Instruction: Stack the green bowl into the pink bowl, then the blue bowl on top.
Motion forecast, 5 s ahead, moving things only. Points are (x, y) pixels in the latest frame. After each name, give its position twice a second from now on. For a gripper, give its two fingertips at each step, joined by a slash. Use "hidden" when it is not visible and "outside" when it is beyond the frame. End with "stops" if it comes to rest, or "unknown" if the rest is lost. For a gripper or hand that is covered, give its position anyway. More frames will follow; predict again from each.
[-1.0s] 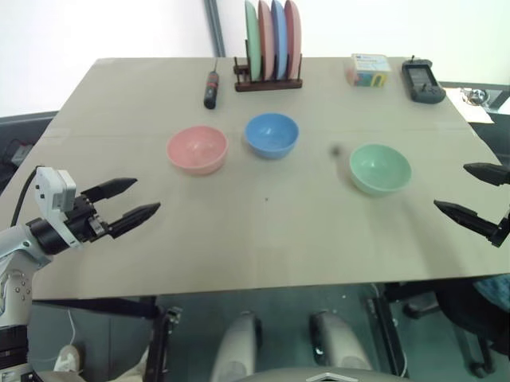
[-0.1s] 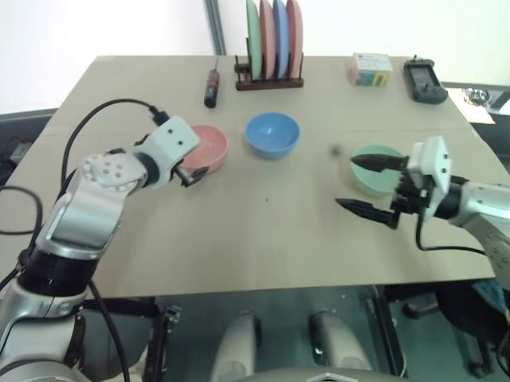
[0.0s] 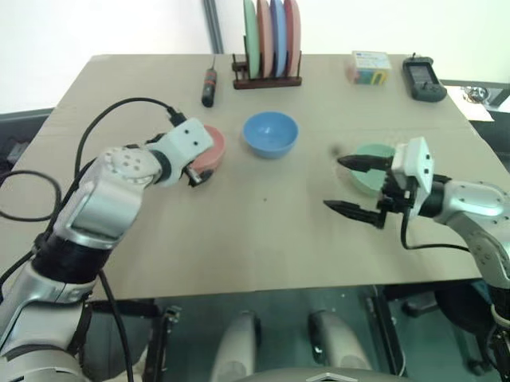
pink bowl: (195, 149) (216, 163) (245, 179) (263, 184) (269, 185) (269, 185) (269, 186) (268, 186) (261, 190) (257, 191) (253, 193)
green bowl: (380, 169) (380, 169) (380, 169) (377, 168) (368, 163) (347, 151) (297, 145) (278, 168) (259, 185) (256, 184) (251, 189)
blue bowl: (272, 135) (272, 135) (272, 135) (269, 135) (268, 135) (268, 135) (267, 135) (265, 135) (260, 134) (255, 134) (277, 116)
left gripper: (187, 155)/(212, 170) (209, 171)/(227, 188) (237, 190)/(248, 207) (245, 185)/(253, 213) (229, 174)/(240, 210) (210, 171)/(224, 206) (194, 172)/(207, 206) (188, 179)/(202, 212) (177, 185)/(193, 219) (158, 195)/(180, 229) (155, 187)/(178, 220)
right gripper: (336, 160)/(323, 201) (339, 163)/(324, 202) (347, 165)/(330, 202) (379, 170)/(358, 205) (377, 167)/(356, 195) (346, 166)/(328, 182) (297, 159)/(284, 173) (294, 134)/(284, 162) (282, 138)/(280, 162) (269, 141)/(269, 155) (279, 143)/(279, 151)

